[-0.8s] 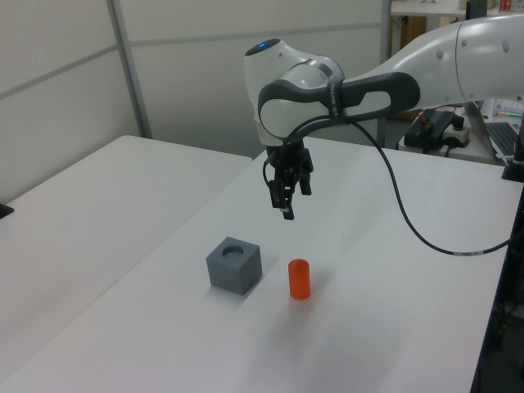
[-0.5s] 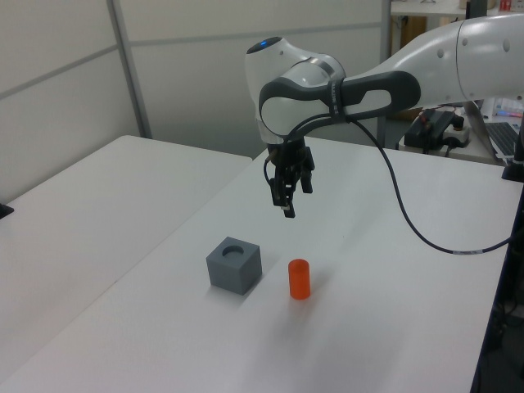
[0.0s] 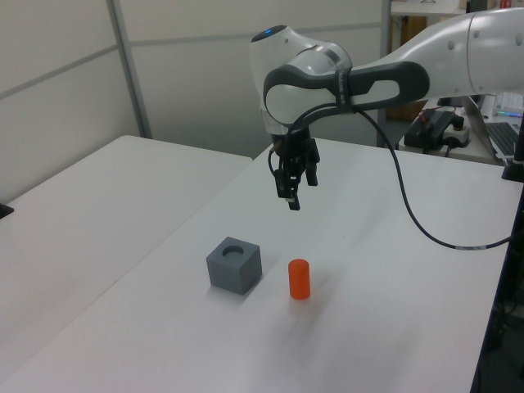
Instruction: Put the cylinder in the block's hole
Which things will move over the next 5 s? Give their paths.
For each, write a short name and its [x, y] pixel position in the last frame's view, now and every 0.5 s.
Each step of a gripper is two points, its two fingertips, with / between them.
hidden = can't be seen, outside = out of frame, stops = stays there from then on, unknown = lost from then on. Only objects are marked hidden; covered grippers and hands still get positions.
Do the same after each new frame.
orange cylinder: [300, 279] [300, 279] [300, 279] [299, 280] [281, 262] [252, 228] [237, 222] [233, 232] [233, 238] [231, 241] [231, 242]
gripper: [313, 186]/[296, 208] [319, 210]/[307, 235] [309, 247]/[299, 273] [302, 264]/[295, 286] [285, 251]/[279, 265] [254, 199]/[244, 209] [242, 211]/[231, 220] [238, 216]/[228, 225] [239, 222]/[228, 232] [242, 217]/[227, 232] [280, 187]/[262, 205]

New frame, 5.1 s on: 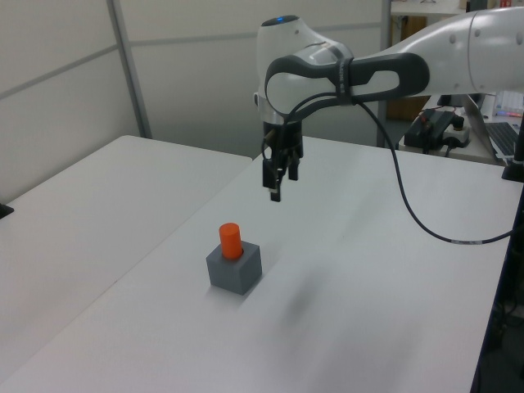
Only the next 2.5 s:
gripper: [292, 180]/[276, 200] [300, 181]/[284, 202] [301, 185]/[286, 207] [301, 188]/[286, 210] stops

